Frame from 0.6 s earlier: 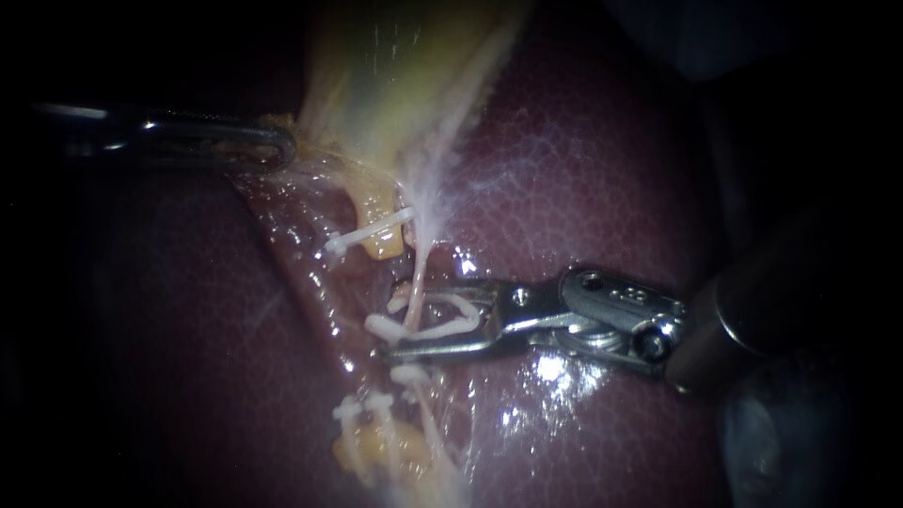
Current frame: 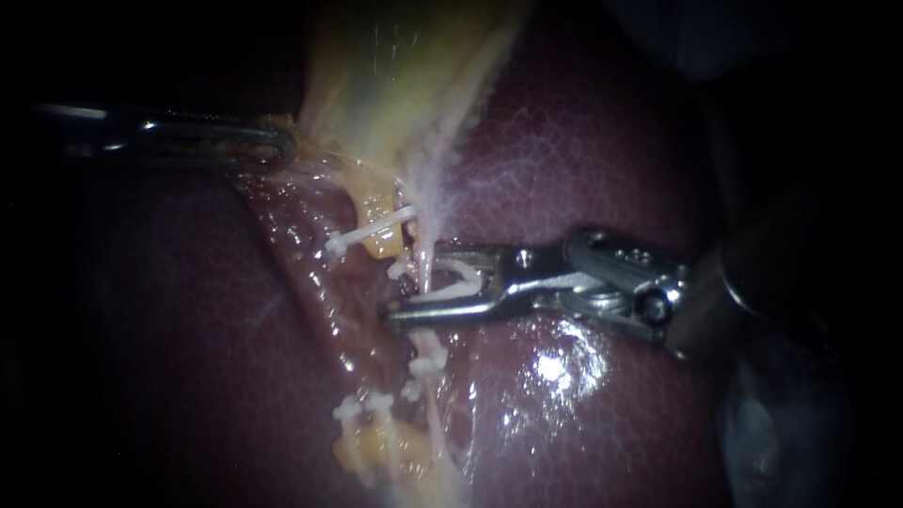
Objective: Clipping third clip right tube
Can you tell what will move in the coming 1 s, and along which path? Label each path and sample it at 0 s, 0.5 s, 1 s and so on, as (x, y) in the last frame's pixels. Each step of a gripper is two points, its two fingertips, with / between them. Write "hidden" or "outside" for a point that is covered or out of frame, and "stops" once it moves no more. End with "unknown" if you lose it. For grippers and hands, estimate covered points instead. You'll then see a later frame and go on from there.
white surgical clip: (432, 284) (430, 262) (429, 252)
right gripper: (397, 258)/(384, 319) (382, 240)/(382, 293) (377, 237)/(378, 275)

